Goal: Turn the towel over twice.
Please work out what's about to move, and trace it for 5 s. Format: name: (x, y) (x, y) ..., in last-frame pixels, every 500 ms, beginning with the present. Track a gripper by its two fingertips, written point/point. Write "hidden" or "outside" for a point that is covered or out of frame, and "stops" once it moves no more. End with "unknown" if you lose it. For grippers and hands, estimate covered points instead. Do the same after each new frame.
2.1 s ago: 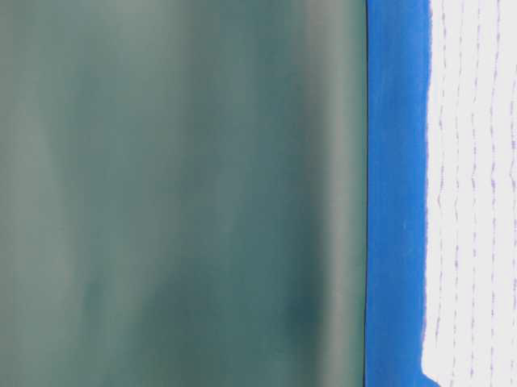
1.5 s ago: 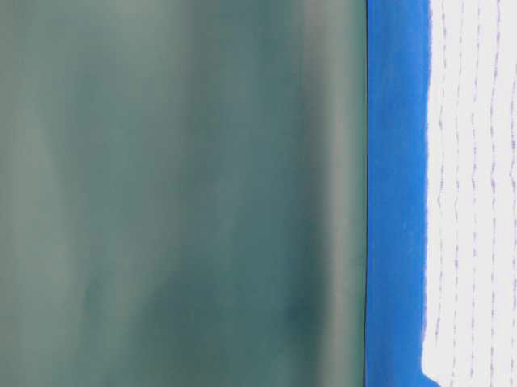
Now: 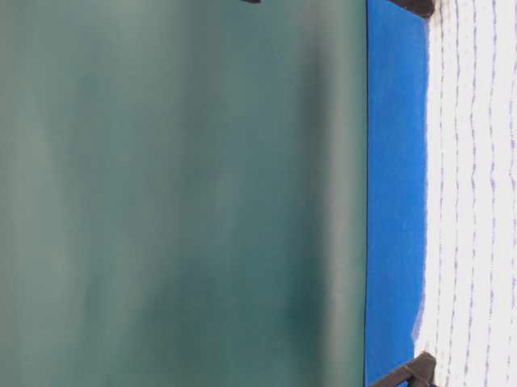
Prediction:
white towel with blue stripes: (477, 193) (445, 193) (376, 196) (309, 199) (299, 198) (376, 193) (445, 194) (470, 198) stops
left gripper: (434, 359)/(426, 353) (376, 357)/(368, 352) (272, 350)/(264, 346) (192, 360)/(184, 356) (158, 372)/(149, 368) outside outside outside outside outside outside
right gripper: (433, 10)/(427, 17) (367, 22)/(362, 28) (267, 44)/(262, 49) (190, 43)/(186, 49) (154, 31)/(149, 38) outside outside outside outside outside outside

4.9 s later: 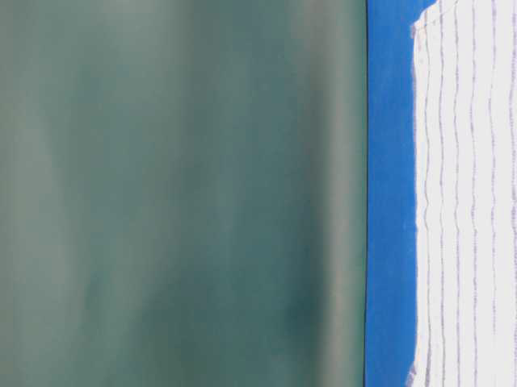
white towel with blue stripes: (470, 198) (470, 198) (470, 198) (470, 198) (470, 198) (470, 198) (455, 199) (396, 201) (321, 203) (298, 201) (371, 196)
left gripper: outside outside outside outside outside (436, 380)/(428, 372) (396, 372)/(390, 365) (300, 358)/(294, 353) (213, 360)/(205, 355) (172, 367)/(164, 362) outside
right gripper: outside outside (268, 18)/(261, 23) (330, 26)/(325, 32) (393, 33)/(388, 40) (428, 37)/(423, 44) (399, 37)/(395, 45) (314, 44)/(309, 51) (216, 45)/(212, 52) (168, 33)/(162, 39) outside

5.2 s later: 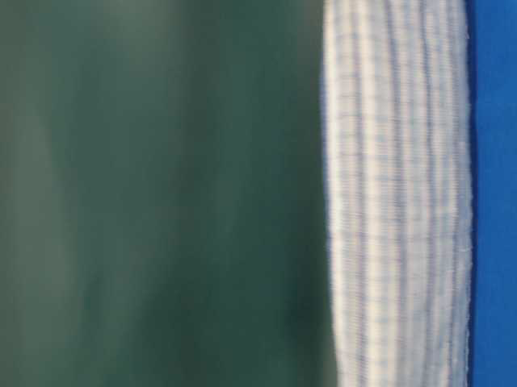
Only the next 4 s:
white towel with blue stripes: (398, 193) (458, 197) (470, 196) stops

